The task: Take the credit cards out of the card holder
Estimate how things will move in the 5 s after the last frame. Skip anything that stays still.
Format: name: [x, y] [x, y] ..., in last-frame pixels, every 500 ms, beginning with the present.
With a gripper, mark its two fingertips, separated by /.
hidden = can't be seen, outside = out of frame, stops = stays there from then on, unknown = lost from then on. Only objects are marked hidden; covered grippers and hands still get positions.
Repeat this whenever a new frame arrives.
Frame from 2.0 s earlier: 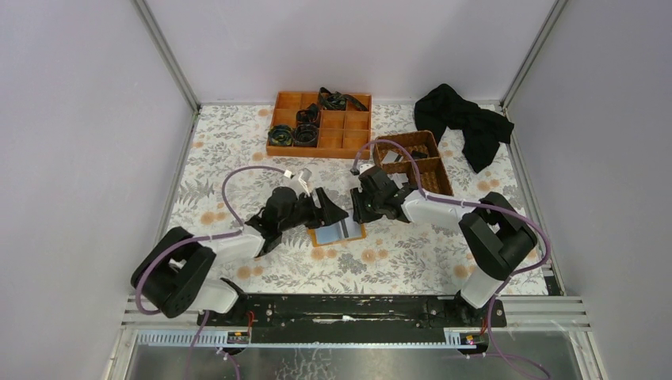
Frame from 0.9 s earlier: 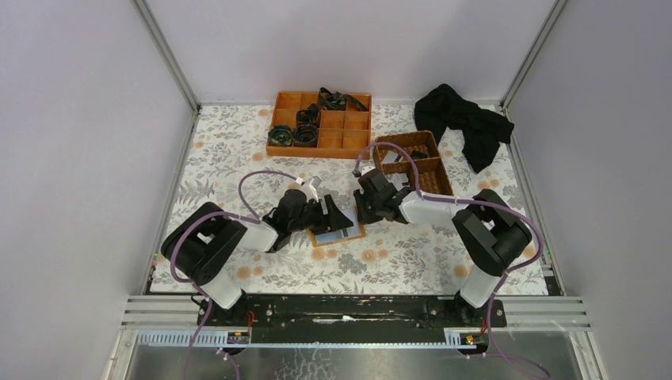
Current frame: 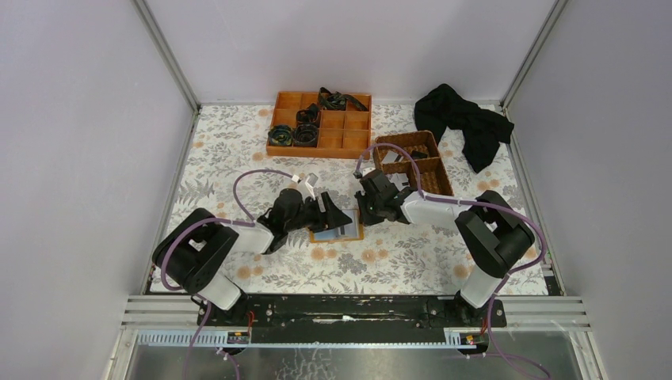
silver credit card: [346, 224] [343, 225] [340, 227] [340, 227] [338, 226] [338, 225] [337, 224] [337, 223] [335, 223] stops
robot's left gripper: [338, 223]/[351, 220] [338, 224]/[351, 220] [342, 229]/[353, 224] [339, 227]/[350, 222] [339, 226]/[349, 221] [338, 225]/[346, 220] [333, 225]/[340, 220] [330, 226]/[336, 222] [332, 226]/[332, 226] [328, 223]/[329, 223] [326, 224]/[326, 224]
robot's right gripper: [360, 219]/[362, 219] [356, 222]/[358, 222] [352, 221]/[353, 220] [353, 220]/[354, 220] [351, 219]/[353, 218] [345, 223]/[346, 222] [345, 221]/[346, 221] stops

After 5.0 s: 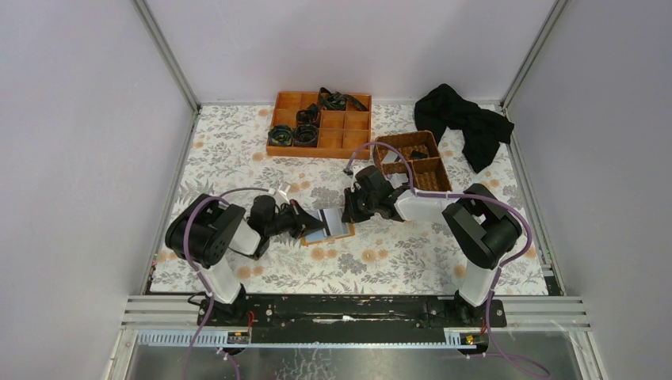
silver credit card: [330, 222] [320, 210] [323, 208] [332, 208] [344, 202] [376, 178] [403, 159] [402, 171] [398, 186] stops
robot's left gripper: [325, 224]/[325, 224] [313, 213]/[313, 213] [323, 213]/[323, 213] [327, 212]/[327, 212] [330, 214]/[330, 214] [328, 213]/[328, 212] [326, 218]/[330, 213] [325, 221]/[330, 216] [327, 225]/[331, 219] [327, 225]/[331, 219] [327, 212]/[335, 209]
robot's right gripper: [343, 218]/[343, 217] [343, 217]/[344, 217] [344, 205]/[353, 201] [340, 207]/[346, 203] [342, 206]/[342, 206] [362, 194]/[362, 194] [408, 155]/[408, 155] [402, 177]/[402, 177] [388, 177]/[390, 177] [385, 179]/[393, 177] [370, 175]/[377, 172]

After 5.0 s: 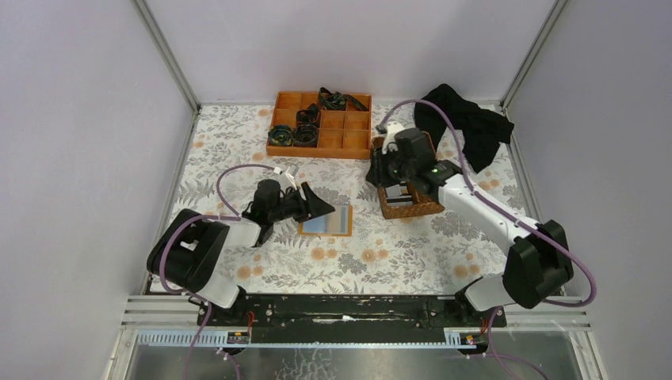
robot's left gripper: [326, 212]/[335, 209] [322, 219]/[334, 217] [332, 221]/[342, 219] [334, 223]/[344, 221] [336, 224]/[345, 221] [338, 223]/[347, 220] [337, 222]/[346, 220] [317, 227]/[328, 225] stops
robot's right gripper: [367, 176]/[374, 174] [349, 209]/[355, 208] [345, 213]/[348, 212] [347, 212]/[349, 211] [353, 216]/[363, 214] [353, 217]/[356, 217] [354, 218]/[355, 218] [353, 215]/[354, 215] [348, 215]/[351, 215] [347, 218]/[349, 217] [342, 217]/[344, 217]

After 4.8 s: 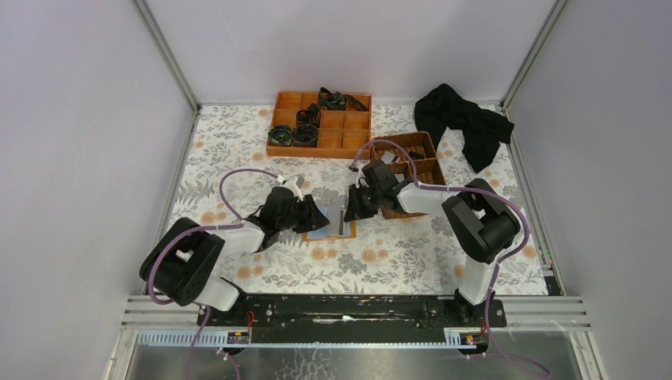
robot's left gripper: [320, 224]/[330, 222] [316, 225]/[327, 223] [314, 220]/[324, 218] [292, 224]/[302, 221] [300, 226]/[300, 226] [301, 226]/[301, 226] [317, 221]/[321, 221] [322, 223]/[329, 222] stops

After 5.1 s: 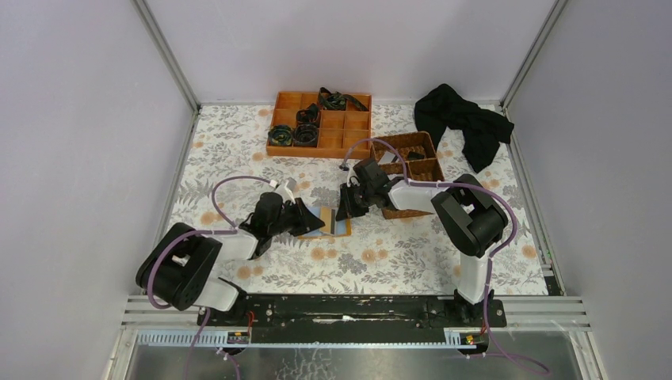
gold credit card: [327, 220] [327, 219] [325, 219] [320, 214] [317, 202] [320, 194] [327, 191] [333, 189] [331, 189] [345, 177] [372, 166]
robot's left gripper: [322, 224]/[325, 223] [320, 223]/[322, 222] [320, 223]/[320, 223] [311, 219]/[311, 219] [304, 208]/[304, 208] [315, 193]/[315, 193] [321, 190]/[321, 190] [321, 191]/[321, 191] [323, 194]/[323, 194] stops
robot's right gripper: [336, 217]/[337, 217] [335, 217]/[336, 217] [335, 217]/[336, 217] [335, 217]/[336, 217] [339, 216]/[340, 216] [342, 191]/[354, 185] [344, 194]/[354, 188] [342, 193]/[345, 191] [341, 192]/[341, 192] [351, 183]/[351, 183] [390, 163]/[390, 163]

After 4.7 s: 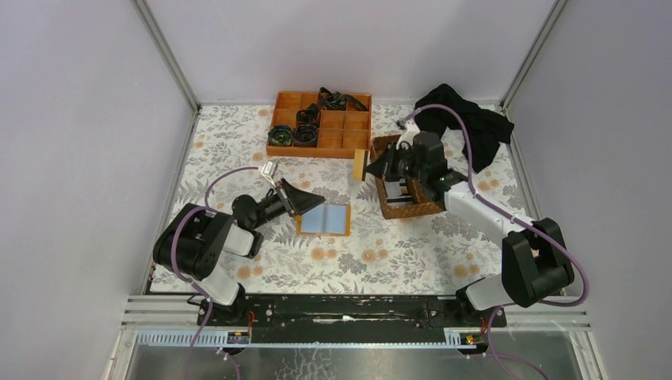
gold credit card: [360, 165] [382, 168] [395, 171] [383, 174] [380, 172] [381, 176] [382, 178] [382, 180] hidden [382, 180] [382, 180]
robot's left gripper: [323, 197]/[323, 196] [324, 200]/[324, 198] [324, 201]/[325, 198] [324, 203]/[325, 199] [325, 204]/[326, 200] [325, 204]/[326, 200] [326, 205]/[327, 201] [332, 195]/[342, 192] [299, 202]/[312, 197] [300, 219]/[300, 219] [307, 215]/[307, 215]
robot's right gripper: [368, 167]/[368, 167] [405, 172]/[405, 172] [401, 180]/[401, 180] [387, 176]/[387, 176] [380, 176]/[388, 175] [387, 169]/[394, 168] [396, 171]/[396, 171] [388, 176]/[388, 176] [354, 195]/[366, 190] [346, 215]/[346, 215] [339, 217]/[339, 217]

